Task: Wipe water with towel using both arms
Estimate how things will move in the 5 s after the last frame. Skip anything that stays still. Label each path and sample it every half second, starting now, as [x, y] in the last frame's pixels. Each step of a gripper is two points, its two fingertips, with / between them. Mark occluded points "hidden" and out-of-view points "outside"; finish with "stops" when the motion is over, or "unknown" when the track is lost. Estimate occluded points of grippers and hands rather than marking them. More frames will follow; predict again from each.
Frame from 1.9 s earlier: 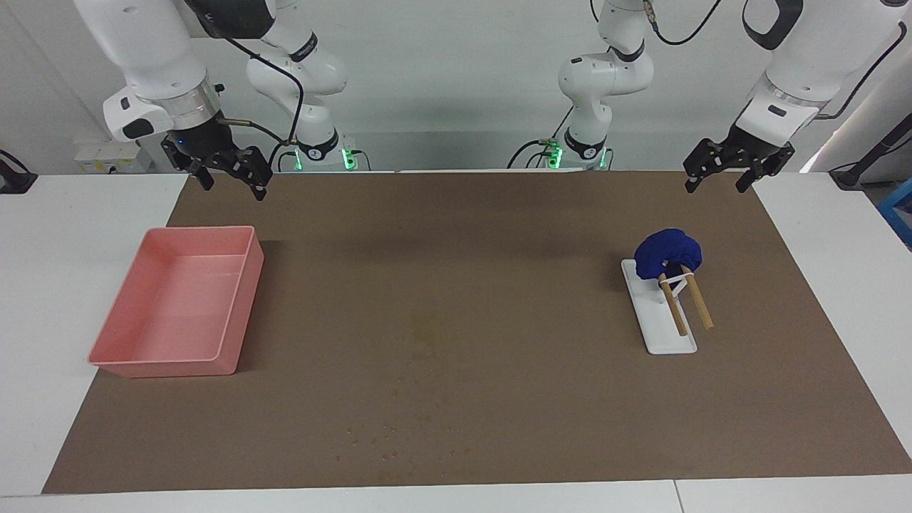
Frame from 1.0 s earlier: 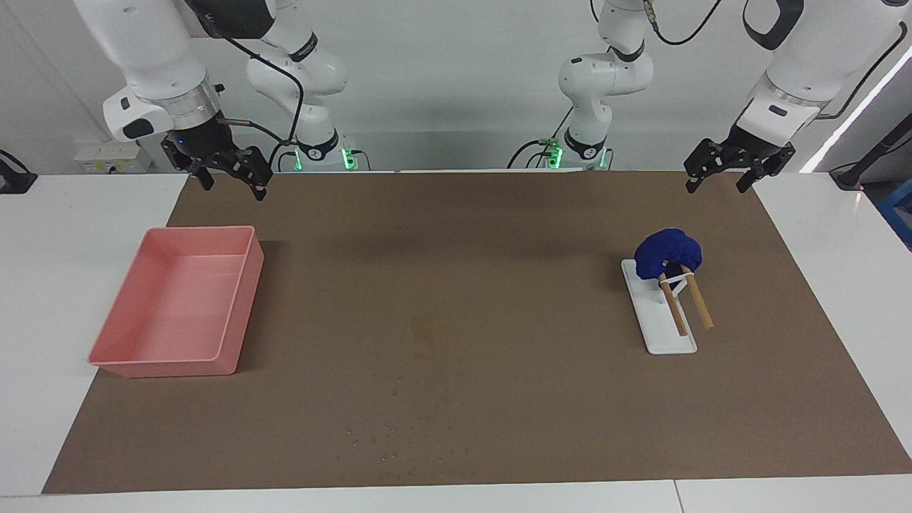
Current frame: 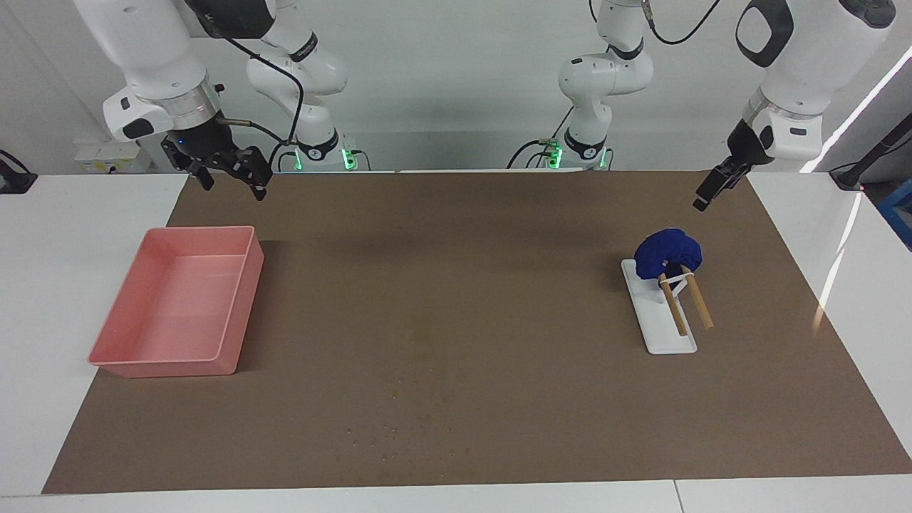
blue towel: [667, 254] [667, 254] [667, 254] [667, 254] [667, 255] [667, 256] [666, 255] [638, 249] [571, 243] [507, 224] [482, 215]
robot's left gripper: [701, 210]/[725, 187] [707, 221]/[713, 193] [701, 241]/[695, 211] [694, 263]/[685, 231] [690, 266]/[682, 241] [688, 259]/[685, 249] [684, 254]/[682, 246] [662, 245]/[659, 236] [583, 238]/[579, 230] [522, 219]/[517, 211] [463, 191]/[456, 183]
robot's right gripper: [211, 186]/[260, 195] [211, 186]/[260, 195] [211, 186]/[260, 195] [211, 186]/[260, 195] [211, 186]/[260, 195] [211, 186]/[260, 195] [211, 186]/[260, 195] [238, 185]/[277, 203] [312, 180]/[328, 210] [364, 190]/[369, 226] [402, 185]/[407, 221]

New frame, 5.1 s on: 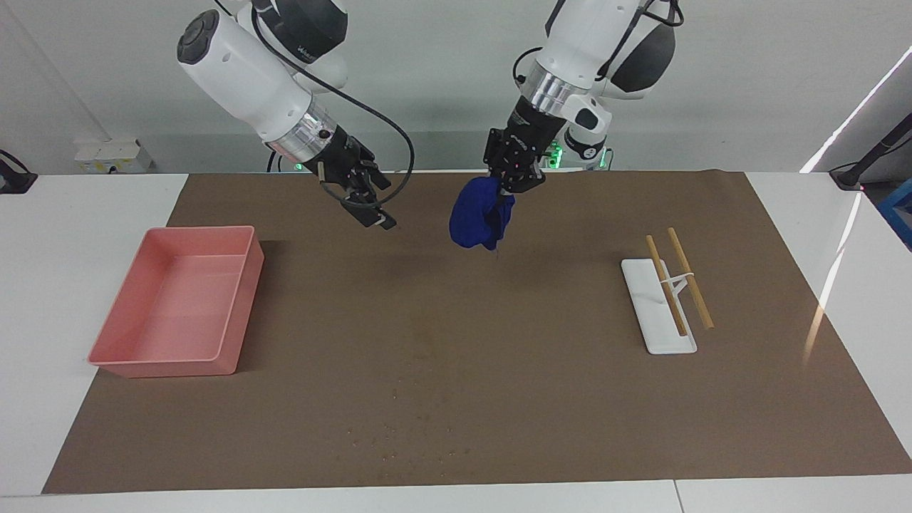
blue towel: [480, 214] [428, 190] [430, 194] [431, 196] [426, 206] [412, 237] [414, 303] [412, 364] [404, 410] [417, 402] [424, 377]
robot's left gripper: [456, 188]/[450, 180] [431, 177]/[425, 170] [433, 179]/[426, 172] [435, 182]/[428, 174] [447, 188]/[426, 167] [529, 217]/[500, 186] [608, 229]/[590, 196] [638, 233]/[622, 200] [683, 226]/[681, 196] [704, 210]/[728, 187] [724, 192]/[761, 179]
robot's right gripper: [406, 185]/[411, 220] [419, 188]/[423, 223] [427, 195]/[429, 221] [430, 206]/[431, 214] [426, 209]/[426, 216] [408, 232]/[406, 239] [408, 324]/[405, 332] [403, 391]/[401, 399] [400, 419]/[399, 426] [409, 402]/[409, 409] [413, 364]/[415, 370]

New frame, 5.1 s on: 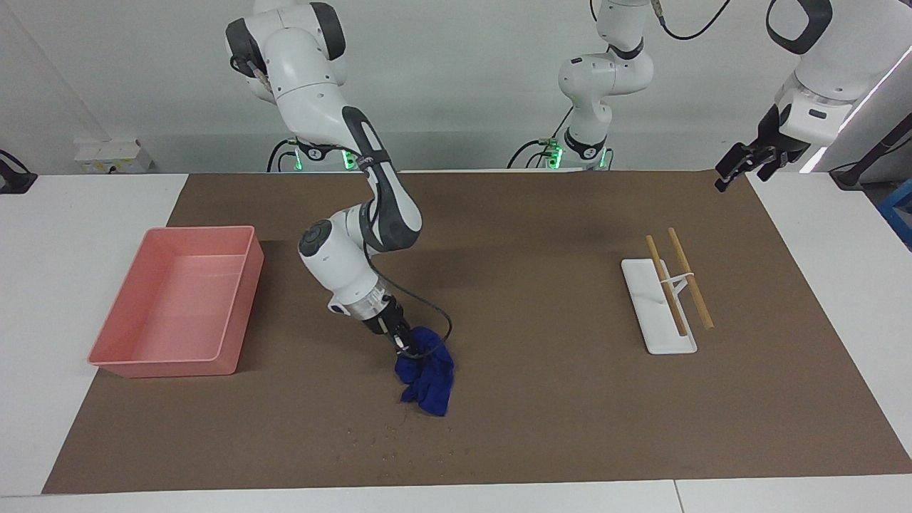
blue towel: [426, 370] [430, 324] [417, 277] [406, 265] [324, 236] [224, 231] [189, 245] [195, 258] [205, 264] [212, 269] [212, 269]
robot's left gripper: [723, 188]/[762, 177] [713, 192]/[755, 184] [706, 203]/[749, 195] [701, 198]/[744, 190] [699, 198]/[741, 190] [689, 199]/[733, 195] stops
robot's right gripper: [417, 354]/[419, 359] [419, 305]/[422, 310] [404, 266]/[406, 270] [376, 256]/[378, 260] [294, 216]/[297, 221] [203, 222]/[210, 225] [165, 242]/[173, 243] [185, 248]/[194, 250] [169, 245]/[208, 250] [199, 221]/[244, 229] [201, 187]/[251, 195]

